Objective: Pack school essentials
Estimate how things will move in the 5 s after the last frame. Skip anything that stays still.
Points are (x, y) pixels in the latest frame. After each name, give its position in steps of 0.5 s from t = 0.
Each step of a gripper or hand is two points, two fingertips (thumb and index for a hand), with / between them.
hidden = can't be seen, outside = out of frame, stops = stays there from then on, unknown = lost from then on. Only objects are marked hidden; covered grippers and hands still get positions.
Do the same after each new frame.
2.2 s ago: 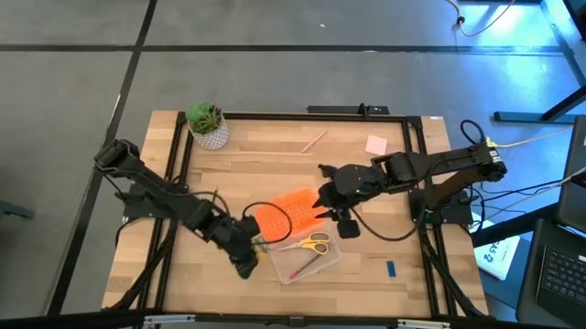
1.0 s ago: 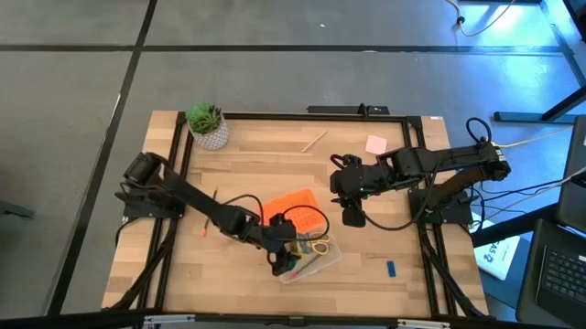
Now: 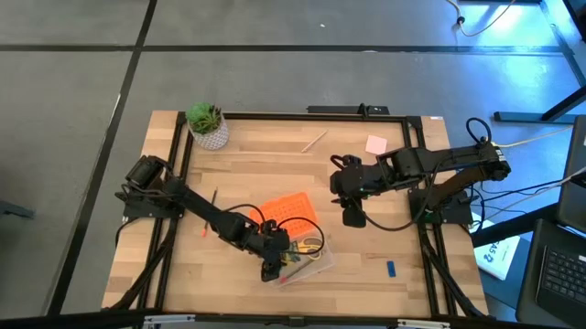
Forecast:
robot's left gripper: (284, 249)/(285, 265) (284, 249)/(285, 265) (283, 248)/(284, 264) (283, 249)/(283, 264) (282, 250)/(283, 267) (282, 246)/(283, 270) (268, 221)/(272, 244) (267, 212)/(269, 234) (268, 210)/(269, 232) (268, 201)/(270, 222) (270, 189)/(272, 209)
robot's right gripper: (333, 202)/(333, 193) (333, 220)/(331, 211) stops

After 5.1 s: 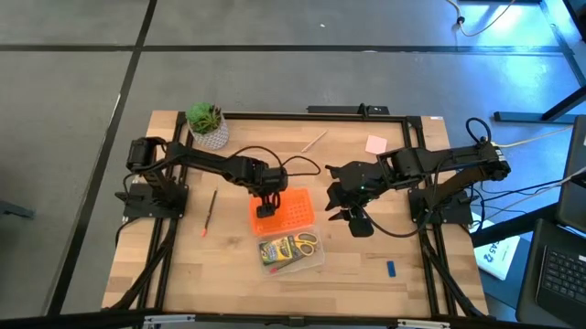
dark pencil with orange cap eraser: (210, 212) (210, 212) (210, 212) (210, 212) (210, 212) (210, 212) (210, 212) (210, 212) (210, 212) (216, 213) (222, 210)
robot's left gripper: (270, 187)/(273, 207) (240, 185)/(253, 203) (215, 211)/(232, 227) (199, 223)/(216, 238) (197, 231)/(213, 246) (199, 231)/(214, 245) (199, 230)/(214, 244) (202, 232)/(212, 241) (205, 233)/(209, 238) (207, 234)/(208, 235) (210, 232)/(210, 233)

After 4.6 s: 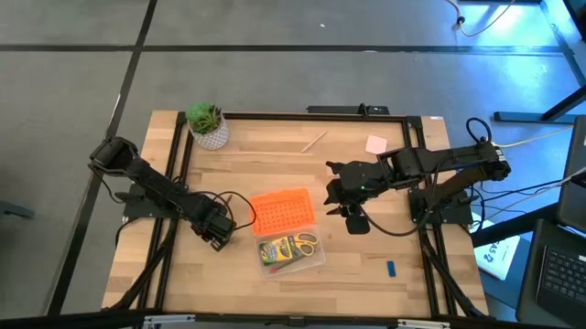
dark pencil with orange cap eraser: (218, 214) (223, 209) (245, 215) (281, 234) (288, 257) (289, 260) (289, 261) stops
robot's left gripper: (207, 234)/(208, 235) (210, 231)/(211, 232) (228, 233)/(229, 234) (263, 253)/(263, 254) (267, 271)/(267, 272) (266, 270)/(266, 271) (267, 267)/(266, 272) (265, 264)/(265, 270) (264, 230)/(266, 236) (266, 201)/(267, 206) (268, 197)/(269, 203)
robot's right gripper: (327, 214)/(325, 205) (329, 214)/(326, 205) (331, 214)/(329, 205) (332, 202)/(331, 193) (331, 198)/(330, 188) (331, 200)/(331, 190) (331, 199)/(331, 190) (333, 198)/(332, 189) (338, 194)/(339, 185) (364, 211)/(369, 206) (385, 249)/(392, 244)

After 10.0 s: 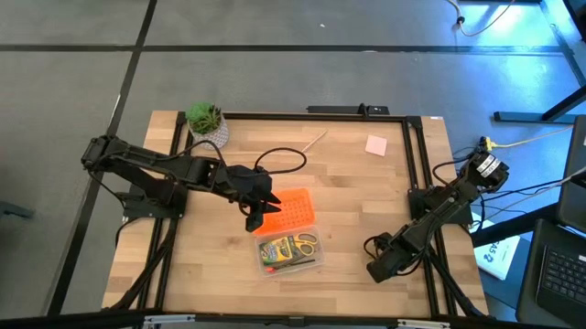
blue eraser: hidden hidden hidden (320, 235) (315, 243) (310, 250) (309, 254) stops
robot's left gripper: (280, 204)/(280, 210) (280, 204)/(280, 210) (280, 204)/(280, 210) (280, 203)/(280, 210) (280, 203)/(280, 210) (280, 204)/(280, 210) (280, 204)/(280, 210) (280, 204)/(280, 210) (280, 204)/(280, 210) (275, 201)/(275, 207) (266, 175)/(268, 181)
robot's right gripper: (390, 269)/(394, 267) (386, 269)/(390, 266) (371, 262)/(374, 259) (337, 239)/(338, 235) (316, 246)/(314, 241) (313, 254)/(311, 250) (315, 258)/(313, 253) (315, 258)/(312, 252) (313, 256)/(309, 246) (315, 219)/(314, 209) (320, 170)/(323, 161)

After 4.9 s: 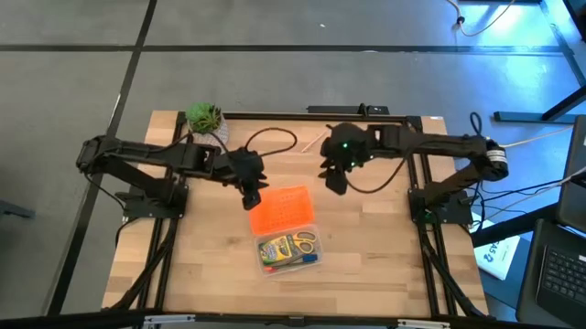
human hand: outside outside outside (346, 323)/(339, 310) (345, 319)/(335, 305) (344, 317)/(333, 302) (344, 318)/(333, 303) (346, 319)/(336, 306) (349, 325)/(341, 314) (352, 327)/(344, 320) outside
robot's left gripper: (266, 179)/(268, 185) (268, 161)/(270, 167) (275, 147)/(278, 152) stops
robot's right gripper: (319, 176)/(321, 167) (330, 147)/(336, 140) (322, 155)/(321, 145) (314, 150)/(312, 141) (312, 145)/(310, 137) (310, 150)/(308, 142) (311, 152)/(308, 145) (312, 152)/(311, 148) (313, 154)/(312, 152) stops

